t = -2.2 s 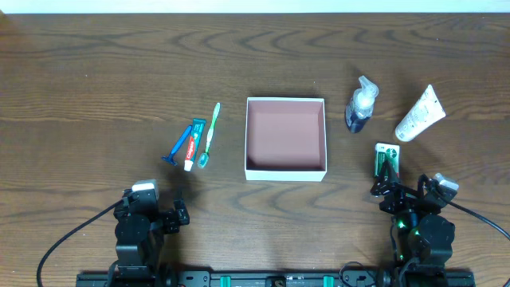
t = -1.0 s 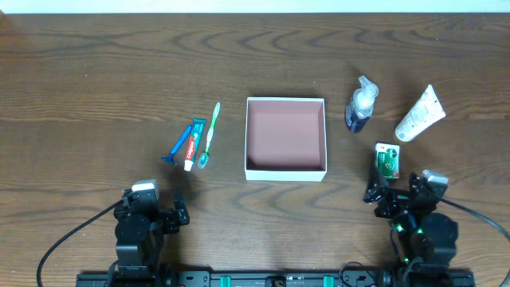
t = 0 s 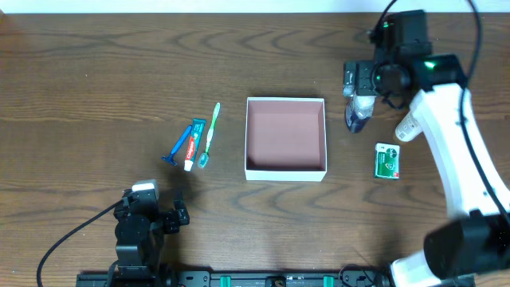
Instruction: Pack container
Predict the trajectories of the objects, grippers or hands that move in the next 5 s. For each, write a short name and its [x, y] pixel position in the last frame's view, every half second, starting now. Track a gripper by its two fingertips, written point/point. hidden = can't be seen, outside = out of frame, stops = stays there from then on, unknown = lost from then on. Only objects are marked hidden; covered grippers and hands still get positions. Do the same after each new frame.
clear pump bottle: [361, 106] [361, 106] [361, 106] [348, 100] [319, 97] [270, 122] stops
white lotion tube: [421, 116] [421, 116] [421, 116] hidden hidden [421, 116] [421, 116] [421, 116] [421, 116] [419, 114] [400, 107]
robot's right gripper: [345, 81]/[387, 81] [351, 98]/[384, 99] [354, 102]/[375, 103] [357, 103]/[370, 104] [316, 99]/[331, 97] [264, 121]/[276, 119] [264, 116]/[296, 111] [379, 76]/[427, 84] [425, 93]/[463, 101] [430, 103]/[432, 103] [397, 90]/[397, 90]

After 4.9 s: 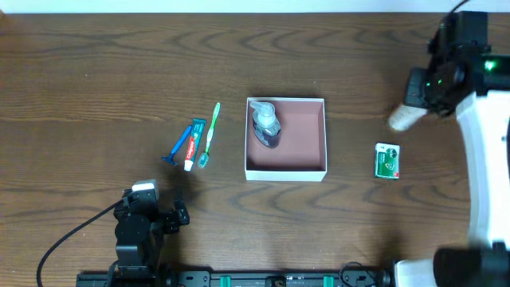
white lotion tube: [416, 106] [335, 109] [307, 107] [293, 105] stops
green soap box: [387, 161] [387, 161] [387, 161] [387, 161] [387, 161] [387, 161] [386, 161] [380, 159] [375, 152] [350, 143] [315, 147]
robot's right gripper: [415, 92]/[415, 92] [346, 101]/[346, 101] [308, 97]/[308, 97] [294, 95]/[323, 95] [374, 96]/[421, 106] [365, 140]/[407, 144] [365, 159]/[400, 164] [364, 155]/[388, 160] [366, 156]/[384, 160] [329, 131]/[350, 130] [301, 137]/[320, 137]

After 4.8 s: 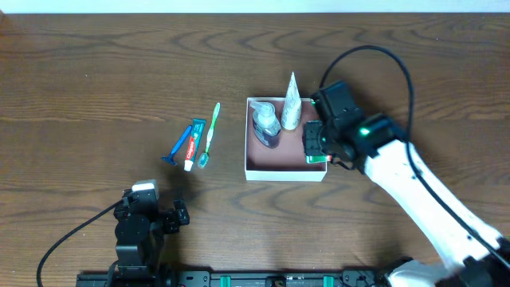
green soap box: [318, 145] [310, 149] [307, 152] stops
robot's left gripper: [139, 187]/[180, 188] [139, 187]/[180, 188] [139, 187]/[180, 188] [139, 187]/[180, 188] [139, 187]/[180, 188] [139, 187]/[180, 188] [142, 172]/[184, 173] [145, 127]/[185, 133] [145, 122]/[181, 134] [163, 133]/[187, 146] [171, 141]/[181, 147]
robot's right gripper: [305, 138]/[325, 137] [297, 142]/[315, 143] [291, 143]/[316, 145] [303, 119]/[335, 122] [412, 106]/[455, 130] [421, 106]/[464, 133] stops

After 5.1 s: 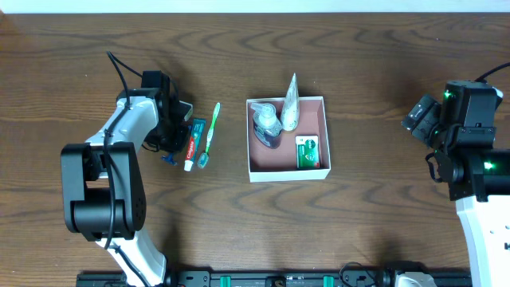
blue razor: [178, 146] [168, 136] [209, 142] [250, 147] [283, 152] stops
small toothpaste tube: [194, 143] [194, 143] [194, 143] [194, 143] [194, 143] [194, 143] [194, 143] [197, 138] [202, 130] [205, 124] [205, 124]
robot's left gripper: [173, 143]/[180, 146] [166, 132]/[167, 133] [252, 123]/[253, 124] [285, 139]/[285, 141] [255, 136]/[261, 152] [166, 113]/[195, 123] [181, 136]/[203, 143] [188, 143]/[196, 145] [188, 113]/[197, 117] [190, 95]/[214, 106] [191, 116]/[210, 123]

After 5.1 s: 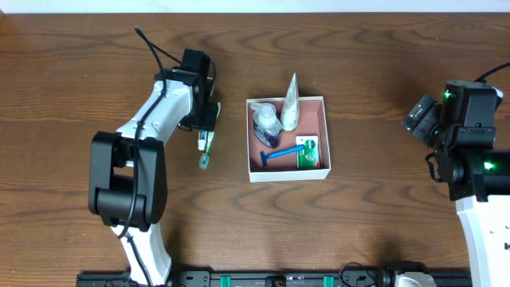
small toothpaste tube: [205, 124] [207, 125] [210, 126] [217, 129] [241, 143] [266, 158] [285, 169] stops
green toothbrush: [211, 138] [217, 140] [223, 142] [227, 144] [227, 144] [227, 144] [227, 144] [224, 144] [215, 136] [213, 123] [270, 136]
robot's left gripper: [192, 117]/[210, 124] [197, 124]/[205, 128] [193, 127]/[195, 128] [242, 127]/[245, 130] [296, 142]/[298, 147] [260, 141]/[267, 156] [197, 117]/[215, 125] [213, 142]/[229, 149] [219, 148]/[221, 149] [211, 121]/[212, 122] [290, 139]/[290, 140]

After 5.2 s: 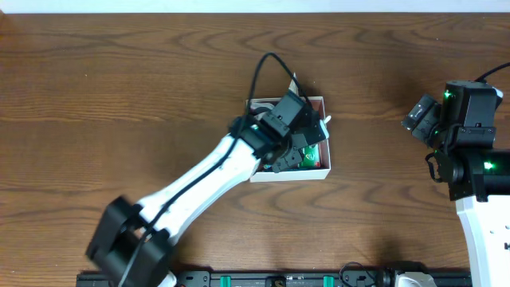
green toothbrush: [296, 143] [289, 153] stops
robot's left gripper: [293, 144]/[294, 145] [275, 126]/[284, 155] [125, 115]/[170, 125] [106, 119]/[158, 123] [106, 119]/[158, 123] [106, 119]/[158, 124] [106, 119]/[158, 124] [106, 119]/[158, 124] [106, 119]/[158, 124] [91, 166]/[143, 163] [121, 195]/[164, 190]
robot's right gripper: [421, 107]/[464, 133] [421, 107]/[464, 133] [421, 107]/[464, 133] [421, 107]/[464, 133] [432, 126]/[478, 155] [407, 158]/[451, 175] [378, 171]/[419, 180] stops

